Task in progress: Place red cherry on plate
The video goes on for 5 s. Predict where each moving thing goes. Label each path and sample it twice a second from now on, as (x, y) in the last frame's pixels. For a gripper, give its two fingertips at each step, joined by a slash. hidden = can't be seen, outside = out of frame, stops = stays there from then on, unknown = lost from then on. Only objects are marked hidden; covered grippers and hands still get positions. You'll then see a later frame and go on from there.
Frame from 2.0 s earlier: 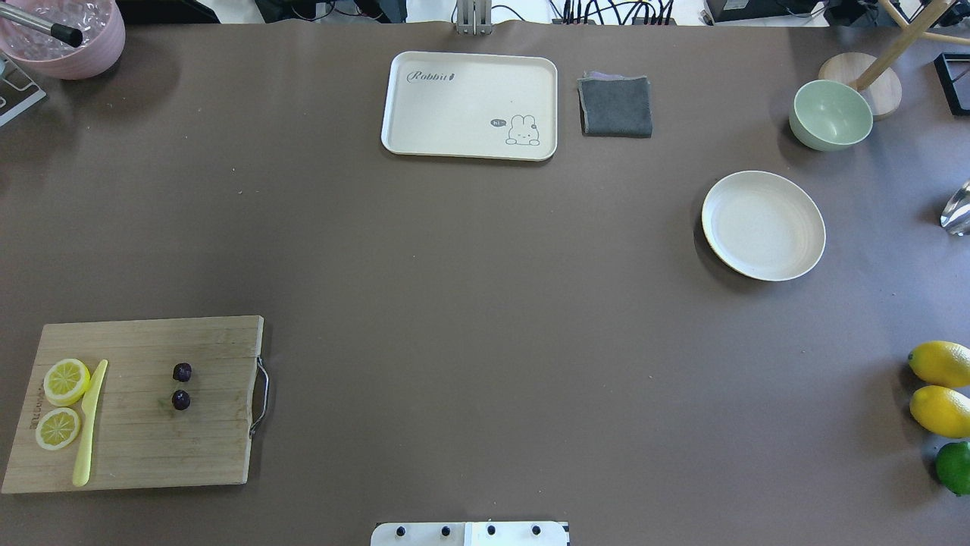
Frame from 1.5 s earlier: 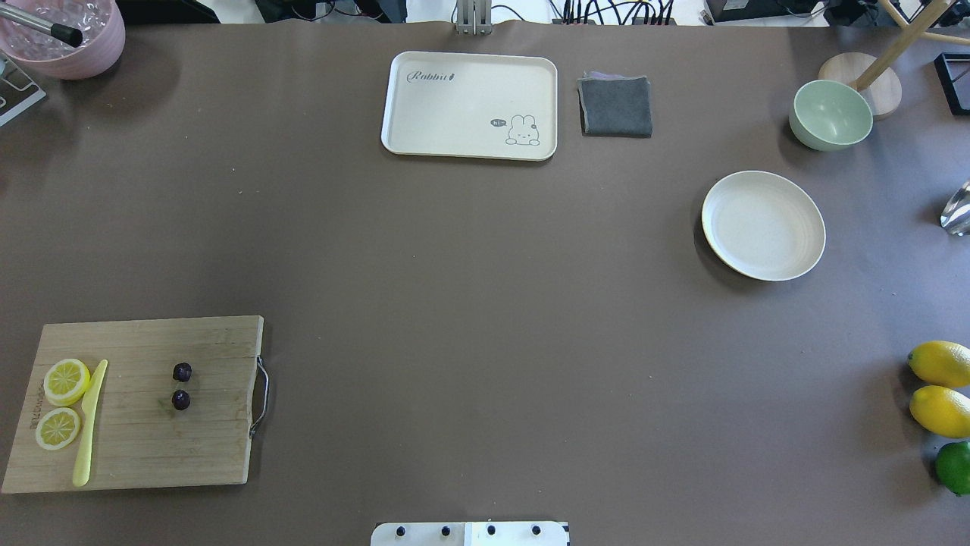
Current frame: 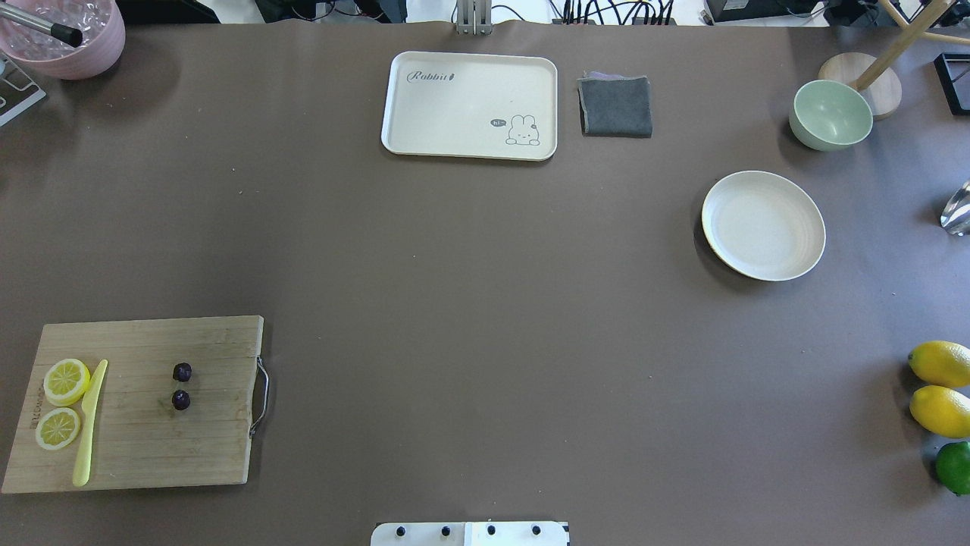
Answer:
round white plate: (764, 226) (764, 226) (764, 226) (764, 226) (764, 226) (764, 226) (764, 226) (764, 226) (763, 227) (760, 229) (730, 217)
robot's right gripper: outside outside outside outside (939, 204)/outside (861, 207)/(913, 205) (820, 219)/(865, 217) (807, 219)/(851, 218) (801, 228)/(839, 227) (811, 229)/(816, 229) (774, 207)/(777, 207)

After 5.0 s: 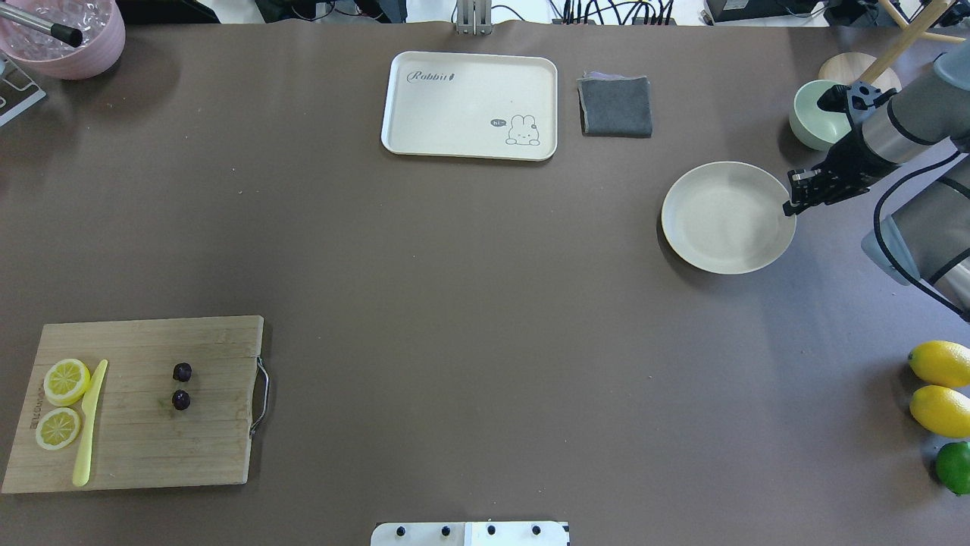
round white plate: (729, 217) (620, 224) (537, 279) (492, 314) (472, 330) (467, 336) stops
pair of dark red cherries: (180, 387) (180, 387) (180, 387) (180, 387) (180, 387) (180, 387) (181, 387) (183, 390) (189, 391) (241, 377) (355, 349)
robot's left gripper: outside outside (6, 297)/(62, 289) (103, 329)/(158, 321) (139, 358)/(191, 354) (146, 368)/(194, 365) (155, 367)/(198, 364) (165, 367)/(197, 364) (183, 372)/(192, 372) (239, 356)/(248, 355) (380, 317)/(387, 315)
robot's right gripper: (773, 206)/(776, 207) (673, 231)/(675, 231) (597, 290)/(599, 291) (552, 326)/(554, 327) (533, 341)/(536, 341) (529, 345)/(531, 346) (512, 340)/(546, 348) (510, 329)/(563, 343) (513, 317)/(567, 332) (576, 262)/(630, 283) (657, 236)/(710, 255)

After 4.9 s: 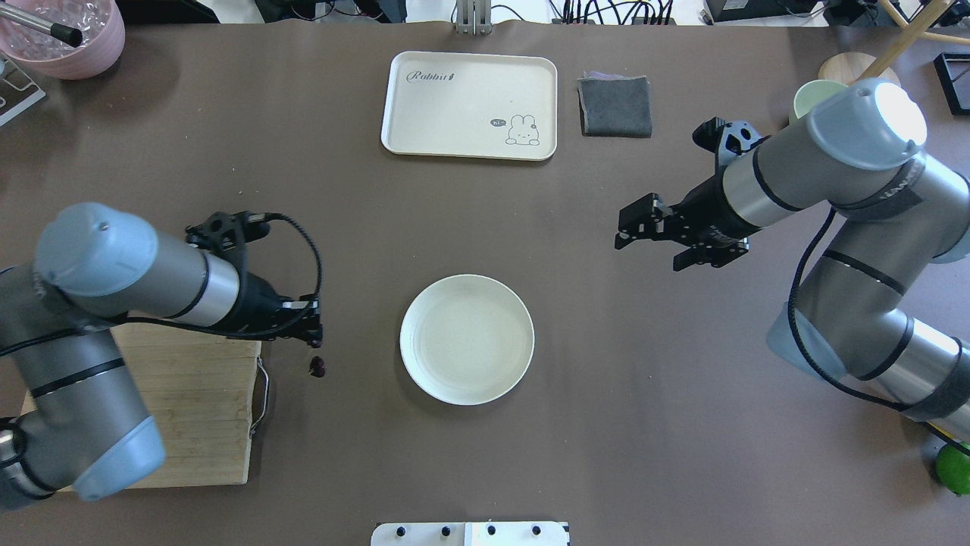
pair of dark red cherries: (315, 353) (446, 341) (472, 345) (483, 347) stops
robot's left gripper: (350, 321)/(358, 319) (442, 318)/(449, 316) (462, 324)/(480, 318) (412, 317)/(468, 300) (283, 275)/(342, 274) (72, 219)/(129, 234) outside outside outside outside outside
robot's right gripper: (640, 239)/(694, 258) (687, 240)/(739, 256) (704, 246)/(757, 262) (713, 244)/(766, 260) (773, 233)/(826, 242) (863, 219)/(915, 220) (964, 211)/outside outside outside stops

